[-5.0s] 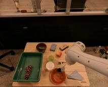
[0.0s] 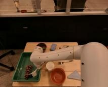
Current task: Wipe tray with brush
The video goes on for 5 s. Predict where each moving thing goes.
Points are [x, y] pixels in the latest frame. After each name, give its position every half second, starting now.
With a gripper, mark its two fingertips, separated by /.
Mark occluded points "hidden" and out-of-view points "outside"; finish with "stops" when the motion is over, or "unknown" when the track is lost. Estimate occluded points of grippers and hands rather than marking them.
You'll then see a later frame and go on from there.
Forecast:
white dish brush with dark bristles: [37, 71] [35, 69] [33, 67] [33, 66] [34, 64] [34, 65] [34, 66] [35, 67] [36, 66] [35, 65] [33, 67]
robot's right gripper: [39, 68]/[38, 67] [39, 67]/[38, 67] [37, 63]/[36, 63] [36, 62]/[35, 62] [36, 60]/[36, 60] [37, 61]/[36, 60] [36, 62]/[36, 62] [37, 63]/[36, 63] [38, 62]/[37, 61] [37, 59]/[36, 59] [34, 62]/[34, 62]

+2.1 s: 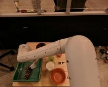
white dish brush with dark bristles: [34, 64] [34, 65] [34, 66] [35, 67] [36, 65] [34, 65] [33, 67] [36, 67] [36, 65] [35, 66] [35, 68]
robot's right gripper: [36, 60]/[36, 60] [37, 61]/[36, 61] [36, 62]/[36, 62] [37, 63]/[36, 63] [38, 61]/[38, 61] [36, 59]/[36, 59] [34, 63]/[34, 63] [38, 63]/[38, 63] [39, 61]/[38, 60] [36, 61]/[36, 61] [37, 64]/[36, 64]

